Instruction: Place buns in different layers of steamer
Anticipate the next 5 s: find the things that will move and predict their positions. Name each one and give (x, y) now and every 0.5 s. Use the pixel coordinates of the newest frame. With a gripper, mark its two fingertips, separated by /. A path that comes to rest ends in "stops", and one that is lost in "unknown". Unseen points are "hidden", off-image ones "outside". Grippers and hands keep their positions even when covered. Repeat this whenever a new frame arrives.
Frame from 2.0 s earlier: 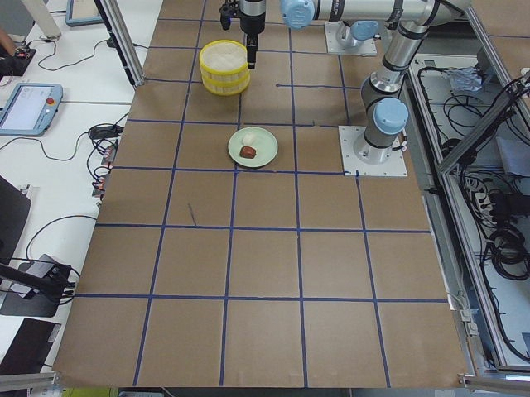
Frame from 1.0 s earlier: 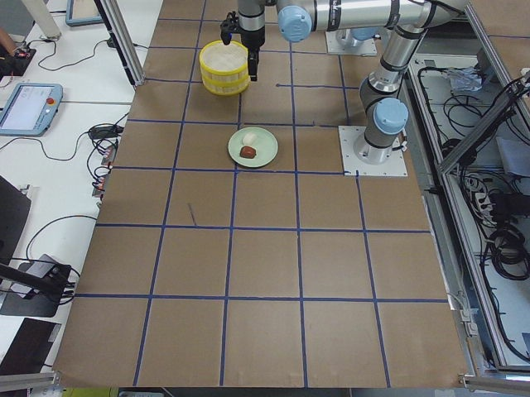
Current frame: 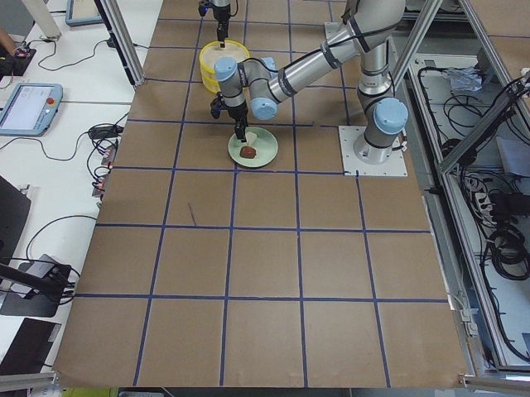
white bun: (249, 139) (251, 138) (241, 124) (230, 107) (228, 84) (226, 71) (224, 76) (223, 77) (223, 77) hidden hidden
brown bun: (248, 152) (249, 154) (249, 154) (249, 154) (249, 154) (249, 154) (249, 154) (249, 154) (249, 154) (249, 154) (242, 138)
yellow steamer layer: (224, 61) (224, 60) (226, 49) (228, 37) (231, 22) (233, 12) (232, 13) (228, 21) (224, 34) (222, 52) (222, 58)
robot's left gripper: (244, 141)/(246, 125) (247, 144)/(248, 133) (241, 135)/(241, 133) (226, 108)/(226, 106) (221, 78)/(221, 76) (223, 68)/(223, 66) (223, 76)/(223, 63) (225, 113)/(229, 98) (249, 152)/(253, 136) (252, 158)/(255, 142) (249, 154)/(250, 150)
robot's right gripper: (222, 47)/(226, 37) (225, 49)/(226, 43) (227, 45)/(228, 43) (230, 22)/(230, 21) (229, 1)/(229, 0) (231, 1)/outside (232, 1)/outside (230, 2)/(230, 1) (227, 26)/(228, 25) (227, 42)/(227, 41) (228, 45)/(228, 44)

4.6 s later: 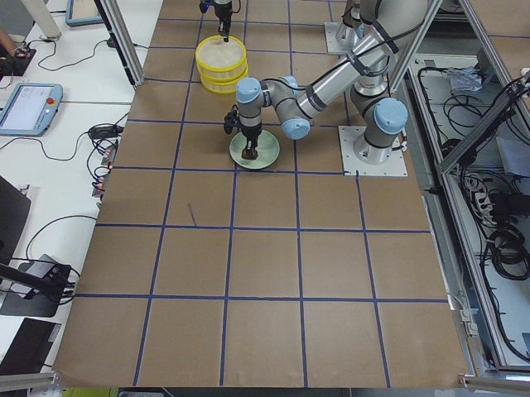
brown bun: (249, 154) (239, 132) (229, 110) (224, 93) (221, 78) (218, 63) (219, 56) (221, 55) (223, 55) (226, 53) (229, 51)
robot's left gripper: (252, 159)/(255, 145) (244, 149)/(245, 147) (231, 117)/(232, 115) (227, 84)/(227, 82) (224, 71)/(224, 69) (221, 66)/(221, 64) (222, 59)/(222, 57) (221, 51)/(221, 50) (221, 54)/(219, 46) (221, 58)/(218, 40) (222, 70)/(226, 53)
robot's right gripper: (227, 43)/(227, 42) (228, 45)/(229, 44) (228, 45)/(229, 44) (228, 45)/(229, 44) (228, 44)/(229, 43) (229, 45)/(229, 43) (225, 38)/(228, 31) outside outside stops

